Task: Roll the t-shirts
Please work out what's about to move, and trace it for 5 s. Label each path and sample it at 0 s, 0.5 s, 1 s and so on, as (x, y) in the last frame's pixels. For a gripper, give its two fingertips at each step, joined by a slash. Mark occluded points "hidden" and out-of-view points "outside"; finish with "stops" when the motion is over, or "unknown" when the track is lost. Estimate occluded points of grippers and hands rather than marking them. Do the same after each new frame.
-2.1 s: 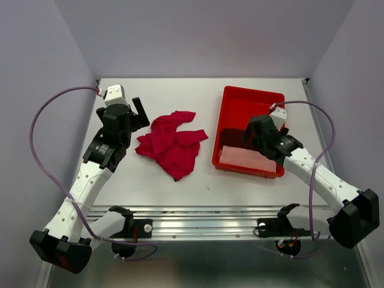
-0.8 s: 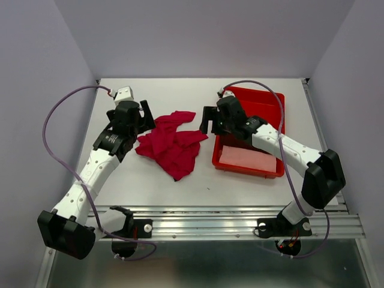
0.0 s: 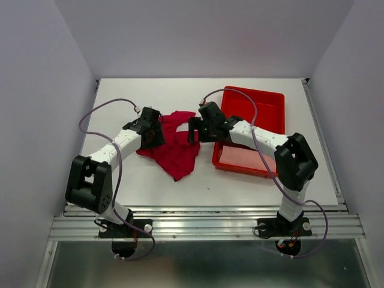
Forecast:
crimson t-shirt: (172, 144) (171, 143) (169, 138) (169, 138) (166, 137) (172, 130) (182, 120) (183, 126) stops
red plastic bin: (250, 131) (254, 131) (270, 131) (284, 128) stops
rolled pink t-shirt: (248, 159) (253, 160) (277, 158) (297, 154) stops
rolled dark maroon t-shirt: (248, 140) (253, 140) (273, 138) (287, 136) stops
robot's left gripper: (150, 146)/(161, 143) (157, 126)/(157, 126) (154, 91)/(154, 91) (152, 92)/(152, 92) (140, 91)/(140, 91) (118, 81)/(118, 81) (96, 70)/(96, 70) (127, 116)/(127, 116) (125, 116)/(125, 116) stops
robot's right gripper: (188, 141)/(204, 140) (194, 145)/(211, 145) (221, 142)/(240, 144) (207, 140)/(225, 140) (186, 147)/(198, 146) (201, 126)/(201, 126) (229, 100)/(229, 100) (215, 114)/(226, 115) (214, 139)/(224, 142) (214, 141)/(219, 143) (215, 135)/(215, 135)

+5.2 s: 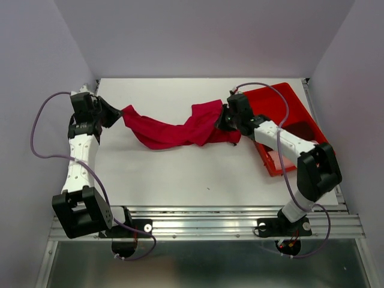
crimson t-shirt: (184, 127) (181, 131) (179, 140) (178, 142) (178, 142) (178, 142) (178, 142) (178, 142) (181, 135) (184, 131) (184, 131)
red plastic bin: (284, 128) (284, 128) (284, 128) (284, 128) (284, 128) (288, 127) (297, 125) stops
rolled dark maroon t-shirt: (287, 136) (287, 136) (287, 136) (287, 136) (288, 136) (291, 135) (297, 133) stops
robot's left gripper: (122, 112)/(122, 112) (103, 80)/(103, 80) (114, 136)/(122, 126) (103, 141)/(111, 133) (130, 153)/(138, 149) (132, 156)/(141, 150) (127, 157)/(139, 150) (133, 160)/(139, 156) (139, 133)/(139, 133) (137, 121)/(137, 121) (131, 159)/(144, 154)
robot's right gripper: (215, 125)/(215, 125) (220, 86)/(220, 86) (221, 165)/(228, 166) (224, 168)/(235, 170) (228, 153)/(237, 156) (242, 132)/(251, 135) (234, 128)/(244, 131) (223, 157)/(232, 160) (234, 134)/(234, 134) (232, 127)/(236, 129) (231, 128)/(241, 131)

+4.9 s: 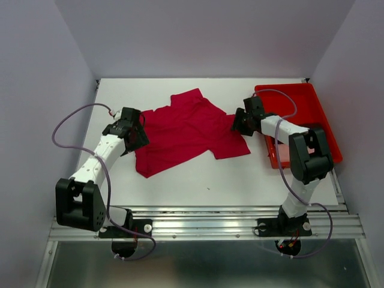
crimson t-shirt: (184, 131) (184, 131) (184, 131) (186, 129) (181, 119) (180, 115) (186, 128) stops
robot's left gripper: (129, 152)/(143, 145) (140, 169)/(149, 165) (140, 164)/(140, 164) (131, 153)/(131, 153) (130, 108)/(130, 108) (110, 121)/(117, 114) (117, 151)/(124, 145) (130, 158)/(143, 148) (135, 160)/(143, 151) (137, 156)/(137, 156) (132, 164)/(137, 157)
robot's right gripper: (231, 130)/(240, 133) (231, 128)/(241, 131) (233, 138)/(244, 142) (237, 150)/(246, 153) (235, 113)/(235, 113) (244, 133)/(244, 133) (242, 152)/(252, 156) stops

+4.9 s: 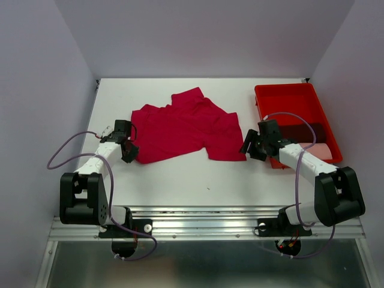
robot's left gripper: (134, 158)/(135, 157) (132, 166)/(140, 156) (136, 160)/(136, 160) (128, 162)/(128, 162) (117, 171)/(125, 160) (124, 174)/(130, 164) (127, 161)/(127, 161) (125, 153)/(125, 153) stops
robot's right gripper: (239, 151)/(250, 156) (239, 151)/(250, 156) (239, 151)/(250, 156) (239, 152)/(250, 156) (239, 152)/(250, 156) (239, 152)/(250, 156) (239, 152)/(250, 156) (235, 158)/(249, 165) (234, 147)/(244, 155) (230, 142)/(235, 147) (232, 147)/(232, 147)

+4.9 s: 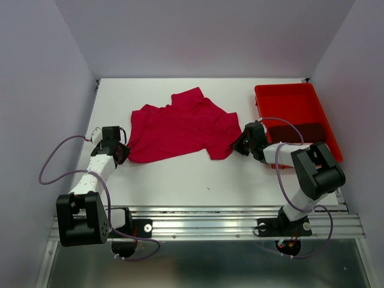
crimson t-shirt: (184, 129) (184, 130) (183, 131) (183, 131) (185, 134) (186, 135) (186, 135) (191, 121) (188, 98) (198, 93) (199, 106)
robot's left gripper: (126, 154)/(126, 154) (125, 155)/(125, 155) (125, 155)/(125, 155) (124, 154)/(124, 154) (124, 154)/(124, 154) (124, 154)/(124, 154) (124, 153)/(124, 153) (123, 139)/(123, 139) (99, 78)/(99, 78) (80, 66)/(80, 66) (68, 88)/(68, 88)
robot's right gripper: (231, 146)/(232, 146) (224, 155)/(231, 159) (229, 162)/(240, 169) (231, 158)/(231, 158) (239, 167)/(239, 167) (234, 167)/(245, 174) (232, 161)/(233, 162) (236, 123)/(236, 123) (257, 42)/(257, 42) (294, 17)/(294, 17) (318, 12)/(318, 12)

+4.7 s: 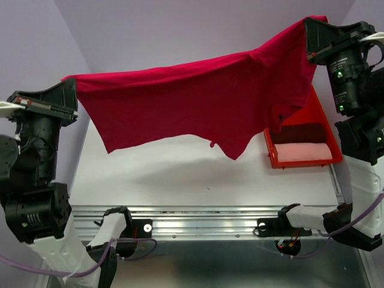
crimson t-shirt: (203, 95) (196, 113) (189, 131) (183, 145) (183, 140) (182, 136) (182, 139) (183, 143) (184, 145) stops
robot's left gripper: (72, 75)/(72, 75) (85, 103)/(85, 103) (109, 134)/(109, 134) (108, 132)/(108, 132) (107, 124)/(107, 124) (107, 121)/(107, 121) (108, 121)/(108, 121) (109, 124)/(109, 124) (112, 130)/(112, 130) stops
robot's right gripper: (311, 15)/(311, 15) (287, 16)/(287, 16) (216, 81)/(216, 81) (212, 83)/(212, 83) (210, 80)/(210, 80) (211, 72)/(211, 72) (215, 86)/(215, 86) (222, 97)/(222, 97) (227, 114)/(227, 114) (231, 113)/(231, 113) (232, 123)/(232, 123)

